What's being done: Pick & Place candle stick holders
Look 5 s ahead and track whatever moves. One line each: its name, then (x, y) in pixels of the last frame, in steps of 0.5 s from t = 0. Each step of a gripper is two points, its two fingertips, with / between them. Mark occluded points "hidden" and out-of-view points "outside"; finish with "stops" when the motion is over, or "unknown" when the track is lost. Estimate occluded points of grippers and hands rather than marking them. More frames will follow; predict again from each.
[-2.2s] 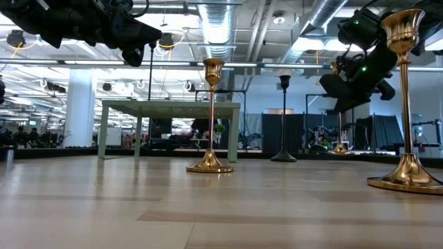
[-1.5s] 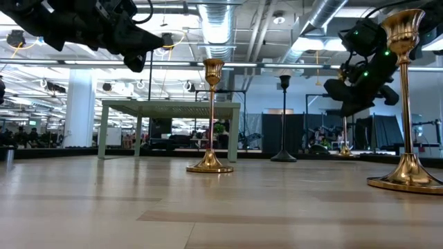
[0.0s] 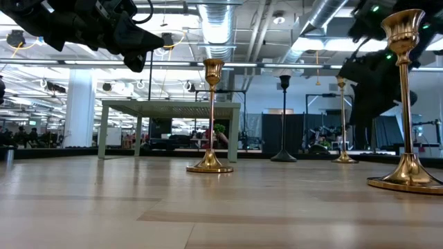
black candlestick holder: (284, 119) (284, 119) (284, 119) (284, 119) (284, 119) (284, 119) (283, 117) (283, 115) (288, 85) (264, 45) (223, 42)
robot's left gripper: (163, 43)/(162, 43) (163, 45)/(163, 44) (163, 44)/(163, 44) (151, 28)/(150, 28) (145, 27)/(145, 27) (145, 28)/(145, 28) (145, 28)/(145, 28) (145, 27)/(144, 27) (132, 31)/(132, 31) (131, 34)/(131, 34) (127, 43)/(127, 43)
robot's right gripper: (352, 122)/(358, 124) (337, 107)/(342, 109) (311, 133)/(317, 131) (282, 119)/(297, 119) (275, 113)/(289, 116) (271, 105)/(284, 110) (276, 106)/(276, 106) (272, 104)/(272, 104) (285, 70)/(285, 70) (257, 23)/(257, 23) (213, 26)/(213, 26)

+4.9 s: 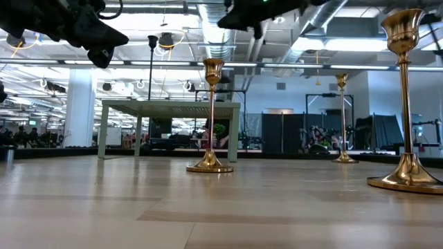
black candlestick holder: (226, 41) (203, 51) (194, 60) (191, 67) (192, 70) stops
robot's left gripper: (128, 43)/(127, 43) (126, 46)/(126, 45) (125, 47)/(125, 47) (126, 48)/(125, 47) (128, 59)/(128, 58) (130, 59)/(130, 58) (130, 59)/(130, 58) (130, 59)/(130, 58) (130, 58)/(130, 58) stops
robot's right gripper: (217, 25)/(217, 25) (196, 38)/(196, 38) (190, 49)/(190, 49) (188, 56)/(188, 56) (190, 58)/(190, 58) (189, 65)/(189, 65) (188, 68)/(190, 70) (193, 53)/(199, 58) (235, 20)/(237, 27) (296, 0)/(296, 5) outside

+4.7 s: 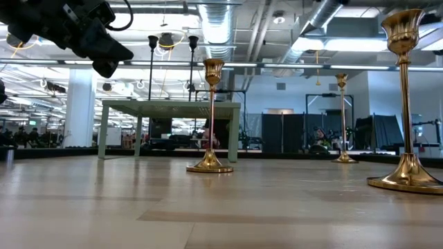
robot's left gripper: (131, 56)/(131, 56) (132, 55)/(131, 55) (132, 54)/(132, 54) (133, 53)/(133, 53) (133, 52)/(133, 51) (133, 59)/(132, 58) (135, 55)/(134, 54) (135, 55)/(134, 54) (135, 54)/(135, 54) (136, 43)/(136, 43) (146, 38)/(146, 38)
robot's right gripper: outside/(318, 1) outside outside outside outside outside outside outside outside outside outside

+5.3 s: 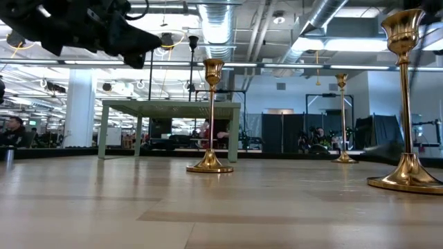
black candlestick holder: (413, 80) (323, 55) (265, 38) (239, 27) (233, 23) (230, 18) (228, 17) (228, 16) (228, 16) (216, 6) (198, 0)
robot's left gripper: (161, 44)/(158, 41) (183, 43)/(181, 39) (214, 47)/(213, 44) (219, 37)/(217, 32) (219, 40)/(218, 35) (220, 39)/(218, 35) (220, 35)/(219, 32) (219, 34)/(219, 34) (219, 35)/(219, 35) (210, 11)/(209, 11) outside

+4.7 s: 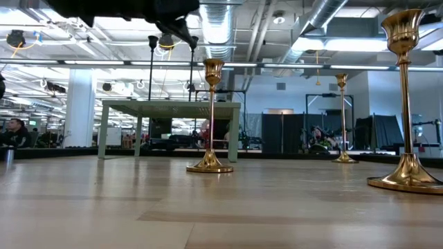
black candlestick holder: (208, 0) (191, 0) (192, 0) (193, 0) (194, 0) (195, 0) (195, 0) (197, 0) (201, 2) (201, 2) (209, 11)
robot's left gripper: (196, 3)/(196, 3) outside outside outside (191, 9)/(191, 8) (191, 8)/(191, 7) (192, 9)/(191, 9) (194, 10)/(194, 9) (202, 11)/(202, 11) (203, 11)/(202, 10) (203, 12)/(201, 7)

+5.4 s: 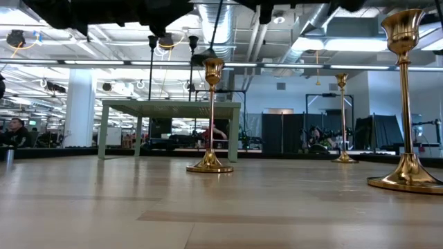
black candlestick holder: (217, 20) (221, 41) (224, 59) (222, 68) (223, 70) stops
robot's left gripper: (191, 6)/outside (175, 7)/(171, 0) (169, 6)/outside (169, 9)/(166, 3) (169, 10)/(165, 3) (169, 10)/(165, 4) (169, 10)/(165, 4) (170, 38)/(171, 34) (177, 54)/(181, 53) (183, 58)/(188, 59) (187, 60)/(193, 61)
robot's right gripper: outside (222, 27)/(222, 27) (225, 49)/(225, 49) (220, 60)/(220, 60) (222, 66)/(222, 66) (222, 66)/(223, 67) (226, 51)/(231, 54) (249, 32)/(250, 34) (272, 26)/(272, 26) (288, 18)/(288, 18) (287, 19)/(287, 19)

